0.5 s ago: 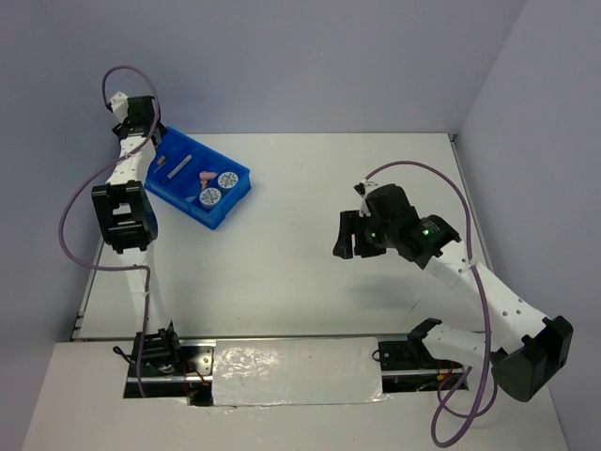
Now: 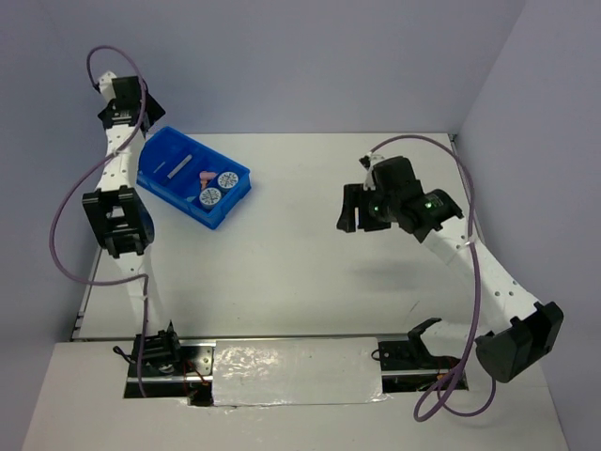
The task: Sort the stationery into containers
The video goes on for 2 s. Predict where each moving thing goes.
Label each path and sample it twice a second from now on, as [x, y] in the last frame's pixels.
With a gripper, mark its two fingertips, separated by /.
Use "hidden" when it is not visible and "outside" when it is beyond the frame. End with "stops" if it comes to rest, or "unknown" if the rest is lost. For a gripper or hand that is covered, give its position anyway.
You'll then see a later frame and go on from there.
robot's left gripper: [131, 131]/[153, 113] [131, 176]/[164, 162] [135, 241]/[171, 229] [135, 248]/[171, 236] [133, 241]/[170, 230]
robot's right gripper: [339, 225]/[361, 223] [381, 169]/[419, 170] [411, 209]/[451, 213] [413, 212]/[452, 219] [415, 213]/[454, 220]

